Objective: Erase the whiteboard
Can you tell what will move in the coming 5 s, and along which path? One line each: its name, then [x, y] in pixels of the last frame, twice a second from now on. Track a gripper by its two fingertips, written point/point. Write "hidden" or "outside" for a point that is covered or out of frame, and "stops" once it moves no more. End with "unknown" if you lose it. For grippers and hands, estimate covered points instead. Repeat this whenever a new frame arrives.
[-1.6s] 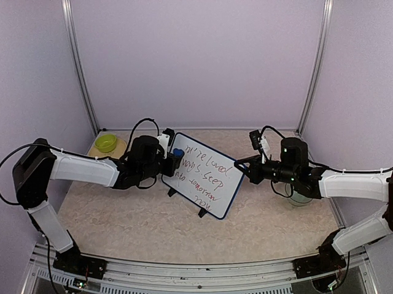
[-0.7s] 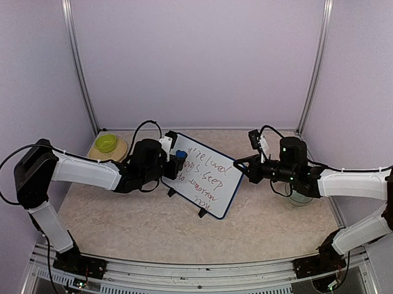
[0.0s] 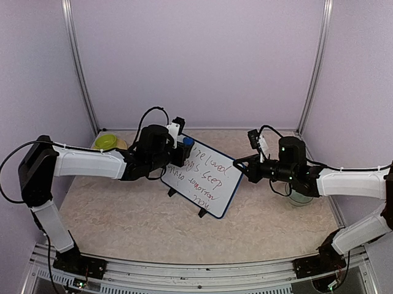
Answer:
blue eraser: [189, 143] [189, 143] [190, 143] [191, 143] [191, 143] [192, 143] [191, 150] [190, 155] [194, 147] [193, 152] [195, 150]
robot's left gripper: [185, 147]/[189, 148] [181, 158]/[185, 160] [180, 160]/[184, 161] [187, 147]/[191, 148] [181, 159]/[185, 160] [187, 149]/[192, 150] [187, 158]/[191, 159] [186, 159]/[191, 160] [191, 150]/[195, 152] [185, 162]/[189, 164] [193, 151]/[197, 153]

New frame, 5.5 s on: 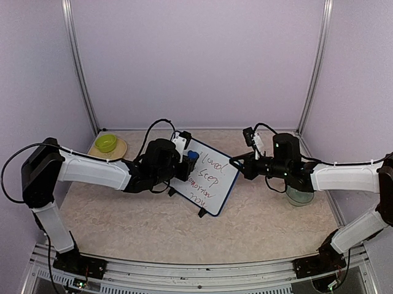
blue-framed whiteboard: [200, 173] [200, 172] [200, 172] [199, 172] [198, 172] [196, 172] [193, 173] stops
robot's left gripper: [189, 160]/[193, 162] [188, 163]/[192, 164] [195, 152]/[199, 154] [188, 161]/[192, 163] [190, 158]/[194, 160] [194, 153]/[198, 155] [187, 163]/[191, 165] [188, 162]/[193, 164] [191, 157]/[196, 159] [184, 174]/[189, 176] [189, 158]/[193, 160]
robot's right gripper: [230, 162]/[231, 162] [230, 162]/[231, 161] [230, 162]/[231, 162] [228, 162]/[229, 161] [227, 162]/[228, 162] [225, 163]/[226, 162] [221, 163]/[222, 163] [221, 163]/[222, 162] [220, 162]/[220, 162] stops

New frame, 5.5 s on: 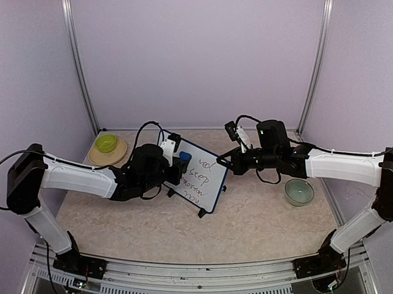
blue eraser: [185, 158] [185, 154] [183, 150] [177, 143] [178, 141] [191, 148] [205, 156] [195, 152] [184, 148] [189, 154] [194, 157]
robot's left gripper: [181, 161]/[185, 162] [178, 164]/[183, 166] [180, 149]/[184, 151] [169, 143]/[173, 144] [173, 144]/[177, 145] [188, 152]/[192, 154] [204, 162]/[208, 164] [195, 157]/[200, 159] [175, 150]/[180, 150] [188, 160]/[193, 162] [190, 170]/[194, 172]

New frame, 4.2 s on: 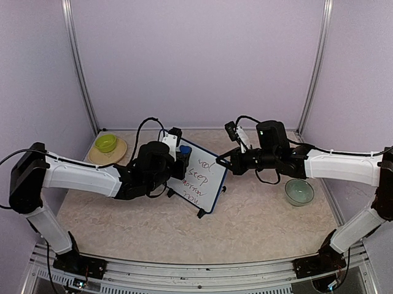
blue eraser: [185, 151] [193, 157] [194, 156] [196, 155] [191, 167] [192, 164] [194, 169] [195, 169] [195, 162] [192, 171] [198, 165]
robot's left gripper: [183, 155]/[187, 156] [189, 162]/[194, 163] [189, 174]/[193, 176] [192, 158]/[196, 160] [184, 173]/[189, 175] [186, 169]/[190, 171] [192, 163]/[196, 165] [190, 178]/[194, 180] [190, 163]/[195, 165] [184, 184]/[188, 186] [194, 166]/[199, 168]

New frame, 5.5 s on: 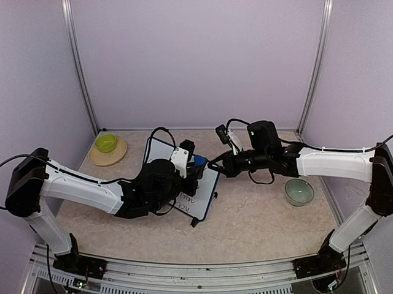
blue eraser: [200, 162] [194, 174] [193, 180] [198, 168] [196, 174] [199, 175] [203, 171] [204, 172] [206, 173] [212, 183] [207, 185]
robot's left gripper: [196, 166]/[201, 167] [190, 178]/[194, 179] [188, 182]/[193, 184] [190, 179]/[195, 181] [195, 171]/[200, 173] [187, 185]/[191, 187] [198, 173]/[203, 175] [188, 189]/[192, 191] [202, 175]/[207, 177] [211, 186]/[215, 189] [200, 190]/[204, 192]

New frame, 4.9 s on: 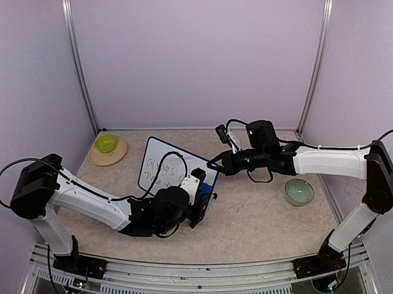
blue eraser: [206, 190] [208, 172] [206, 173] [205, 175] [194, 168] [168, 161] [153, 161] [153, 159] [160, 147] [158, 160] [157, 170]
blue-framed whiteboard: [179, 178] [181, 176] [181, 176] [181, 176] [181, 176] [187, 180] [191, 182] stops
robot's left gripper: [201, 192]/[206, 194] [203, 174]/[208, 176] [191, 188]/[196, 190] [194, 186]/[198, 188] [192, 170]/[196, 171] [163, 165]/[168, 166] [148, 165]/[153, 166] [150, 163]/[154, 163] [157, 150]/[161, 151] [156, 165]/[160, 165] [153, 171]/[157, 172]
robot's right gripper: [208, 165]/[209, 165] [208, 164]/[209, 163] [209, 164]/[209, 164] [209, 164]/[210, 164] [210, 164]/[210, 164] [218, 166]/[218, 165] [223, 168]/[224, 168] stops

